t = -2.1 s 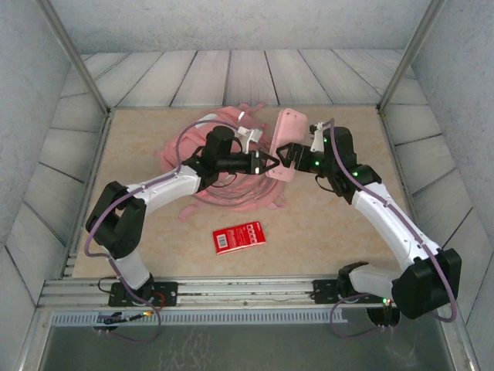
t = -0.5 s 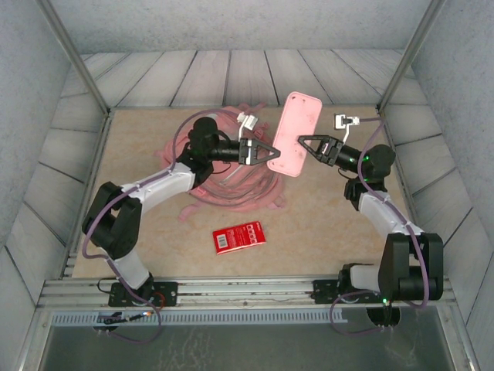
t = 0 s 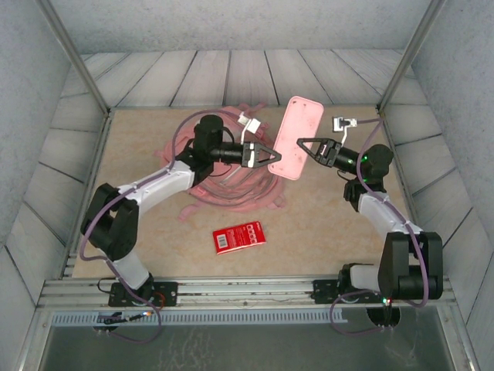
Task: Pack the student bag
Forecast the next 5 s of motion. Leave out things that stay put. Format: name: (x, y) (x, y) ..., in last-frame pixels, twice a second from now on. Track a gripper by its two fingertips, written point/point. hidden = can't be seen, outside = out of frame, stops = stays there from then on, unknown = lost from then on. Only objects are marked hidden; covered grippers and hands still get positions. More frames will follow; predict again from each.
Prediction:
pink pencil case: (296, 138) (301, 148) (302, 164) (295, 173) (276, 168) (254, 155) hidden hidden hidden hidden hidden
pink backpack: (225, 160) (225, 160) (225, 160) (222, 159) (224, 160) (240, 163) (246, 163) stops
robot's left gripper: (277, 156)/(280, 156) (241, 153)/(253, 157) (242, 170)/(252, 177) (241, 168)/(241, 169) (227, 137)/(228, 137) (240, 132)/(240, 132) (247, 124)/(247, 124) (252, 125)/(253, 125) (249, 130)/(249, 130) (249, 137)/(250, 137) (275, 163)/(276, 164)
robot's right gripper: (298, 145)/(300, 141) (303, 145)/(307, 142) (303, 171)/(308, 170) (298, 177)/(302, 176) (280, 172)/(283, 171) (255, 155)/(258, 157) (232, 154)/(235, 156) (222, 153)/(226, 155) (232, 161)/(242, 165) (280, 175)/(292, 176) (296, 199)/(306, 199)

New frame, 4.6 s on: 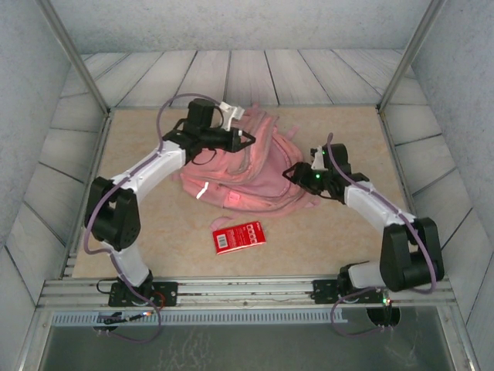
pink backpack: (246, 165) (245, 165) (248, 161) (249, 158) (249, 158) (251, 158) (256, 159) (261, 159) stops
robot's left gripper: (255, 140)/(256, 140) (273, 162)/(277, 164) (235, 150)/(244, 156) (215, 170)/(226, 180) (218, 169)/(228, 184) (229, 173)/(232, 177) (245, 178)/(247, 180) (260, 179)/(262, 181) (262, 179)/(263, 180) (262, 179)/(263, 179) (250, 177)/(251, 178)
robot's right gripper: (285, 180)/(298, 179) (295, 198)/(305, 198) (302, 177)/(305, 177) (304, 162)/(315, 161) (275, 194)/(284, 187) (258, 198)/(265, 191) (267, 187)/(275, 182) (273, 184)/(281, 179) (276, 182)/(282, 178) (281, 180)/(282, 179) (289, 178)/(290, 177)

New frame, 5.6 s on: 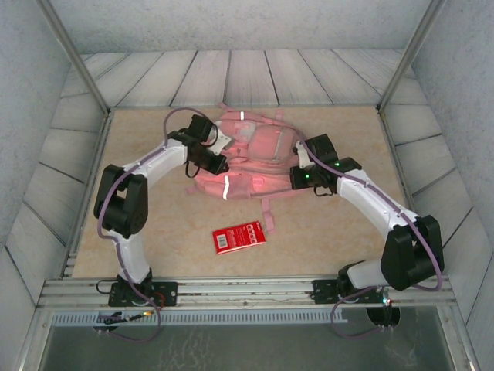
pink backpack: (254, 157) (255, 160) (256, 165) (258, 165) stops
robot's left gripper: (226, 168)/(228, 168) (210, 162)/(219, 166) (221, 169)/(231, 177) (249, 177)/(255, 190) (259, 183)/(260, 188) (252, 183)/(252, 183) (235, 173)/(236, 174) (228, 161)/(229, 161) (211, 155)/(222, 162) (250, 164)/(257, 173) (278, 167)/(282, 176)
robot's right gripper: (295, 180)/(296, 179) (279, 188)/(280, 188) (273, 193)/(273, 192) (269, 192)/(270, 191) (269, 193)/(269, 192) (280, 187)/(281, 187) (290, 180)/(290, 180) (293, 178)/(294, 178) (295, 175)/(296, 175) (293, 176)/(294, 175) (287, 179)/(287, 178)

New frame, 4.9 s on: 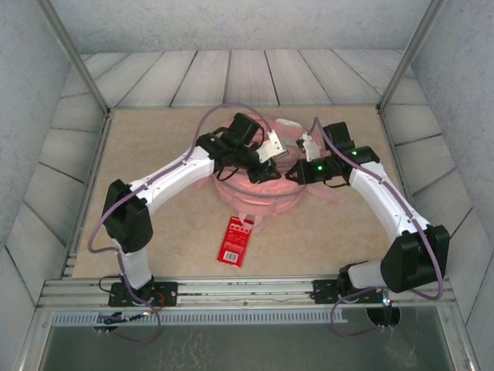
pink backpack: (262, 165) (260, 165) (260, 166) (258, 163) (257, 160) (254, 159) (251, 157) (243, 154) stops
robot's left gripper: (276, 167)/(281, 177) (276, 170)/(279, 178) (275, 175)/(275, 176) (256, 170)/(257, 171) (241, 162)/(242, 163) (233, 163)/(234, 164) (227, 162)/(227, 163) (202, 165)/(214, 169) (197, 160)/(211, 155) (202, 164)/(211, 159) (218, 162)/(218, 161)
robot's right gripper: (288, 178)/(288, 178) (285, 180)/(286, 179) (285, 181)/(286, 181) (285, 178)/(285, 177) (281, 173)/(281, 172) (287, 172)/(288, 172) (293, 170)/(295, 169) (290, 172)/(296, 167) (259, 155)/(267, 150) (243, 155)/(249, 152) (250, 166)/(251, 166)

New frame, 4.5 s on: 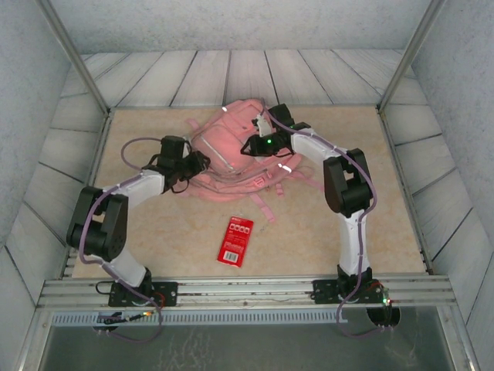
pink backpack: (242, 152) (244, 154) (248, 157) (252, 160) (254, 162) (256, 161) (263, 161) (262, 162) (258, 166) (264, 168) (265, 167)
robot's left gripper: (202, 164)/(211, 159) (217, 162)/(218, 162) (214, 156)/(227, 153) (219, 166)/(236, 166) (231, 177)/(248, 178) (238, 176)/(246, 175) (229, 172)/(230, 172) (231, 176)/(232, 177) (244, 183)/(245, 184) (276, 188)/(277, 189) (275, 190)/(276, 191)
robot's right gripper: (243, 155)/(249, 151) (250, 166)/(251, 166) (255, 177)/(255, 177) (255, 165)/(255, 165) (255, 164)/(256, 164) (258, 164)/(258, 164) (262, 159)/(263, 159) (268, 155)/(269, 154) (279, 159)/(289, 156) (278, 175)/(288, 177) (283, 181)/(284, 182)

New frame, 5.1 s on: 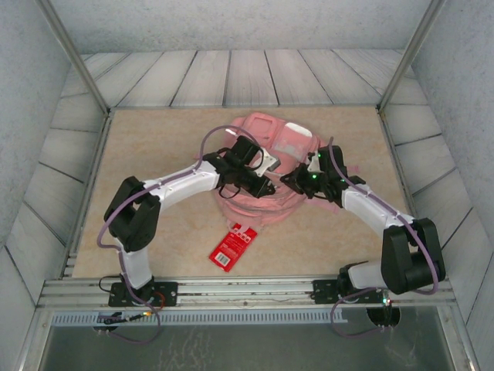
pink backpack: (265, 167) (263, 165) (245, 165) (244, 166) (246, 165) (243, 165) (243, 164) stops
robot's left gripper: (274, 190)/(275, 191) (233, 179)/(234, 179) (234, 185)/(235, 185) (263, 190)/(264, 190) (272, 188)/(273, 188) (266, 191)/(267, 192) (239, 186)/(240, 186) (222, 185)/(235, 189) (214, 212)/(228, 214) (219, 234)/(227, 234) (220, 241)/(228, 241)
robot's right gripper: (283, 181)/(285, 181) (286, 175)/(288, 175) (276, 158)/(278, 158) (282, 153)/(292, 151) (272, 171)/(278, 171) (272, 172)/(272, 172) (273, 168)/(274, 168) (273, 170)/(280, 168) (264, 216)/(273, 210) (258, 249)/(266, 244) (248, 248)/(257, 244)

